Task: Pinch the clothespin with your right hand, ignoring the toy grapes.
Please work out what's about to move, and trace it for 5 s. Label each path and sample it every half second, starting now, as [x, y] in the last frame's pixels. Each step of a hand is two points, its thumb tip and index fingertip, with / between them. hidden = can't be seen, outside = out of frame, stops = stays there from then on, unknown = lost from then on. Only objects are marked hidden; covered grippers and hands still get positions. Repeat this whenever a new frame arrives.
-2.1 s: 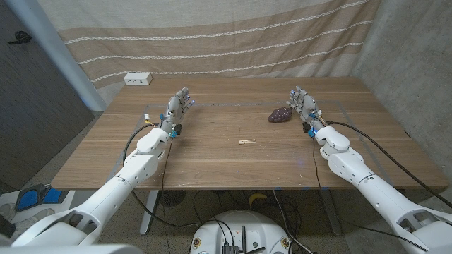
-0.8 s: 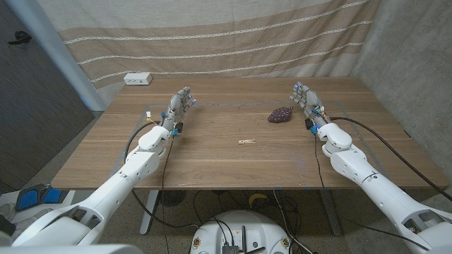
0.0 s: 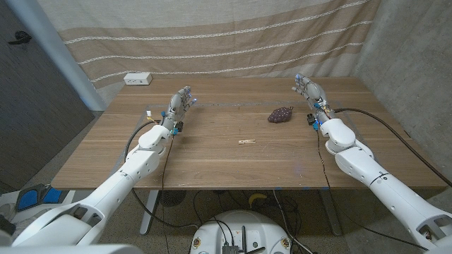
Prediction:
right robot hand: [292, 88]/[297, 75] [292, 86]/[295, 73] [290, 83]/[292, 71] [290, 80]/[288, 68] [285, 80]/[282, 69] [278, 80]/[275, 70] [271, 81]/[271, 73] [264, 82]/[267, 76] [261, 87]/[265, 80] [260, 94]/[263, 85] [260, 101]/[262, 87]

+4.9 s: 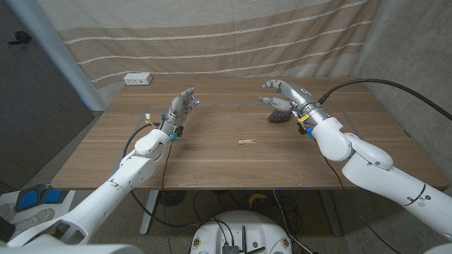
right robot hand: [260, 99]/[262, 87] [259, 105]/[261, 90] [259, 107]/[260, 94] [260, 109]/[259, 98] [255, 113]/[257, 102] [254, 116]/[254, 106] [252, 120]/[252, 109] [251, 123]/[250, 113] [250, 127]/[249, 116] [249, 129]/[248, 119] [248, 132]/[248, 122]

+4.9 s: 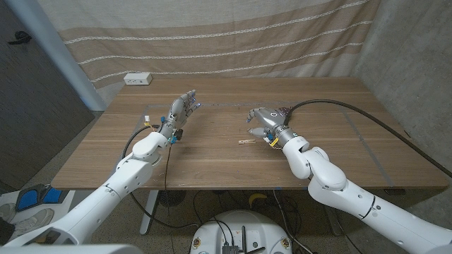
right robot hand: [249, 131]/[248, 121] [248, 133]/[247, 123] [248, 135]/[247, 126] [249, 137]/[247, 128] [249, 139]/[248, 130] [249, 141]/[248, 131] [250, 142]/[249, 133] [251, 144]/[250, 136] stops

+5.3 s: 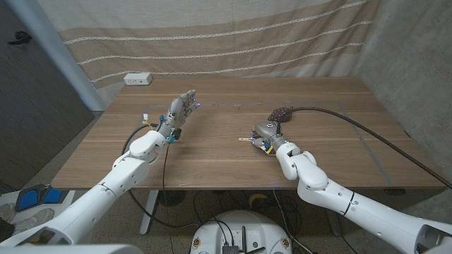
wooden clothespin: [246, 140] [246, 138] [249, 132] [253, 125] [253, 120] [253, 114] [253, 109] [254, 105] [253, 103] [252, 100] [251, 98]
right robot hand: [252, 142]/[252, 137] [252, 142]/[252, 137] [255, 136]/[255, 131] [258, 129]/[258, 124] [258, 124]/[260, 119] [258, 119]/[260, 114] [259, 115]/[261, 110] [259, 112]/[261, 107] [259, 109]/[261, 104] [258, 107]/[260, 102] [256, 106]/[259, 101]

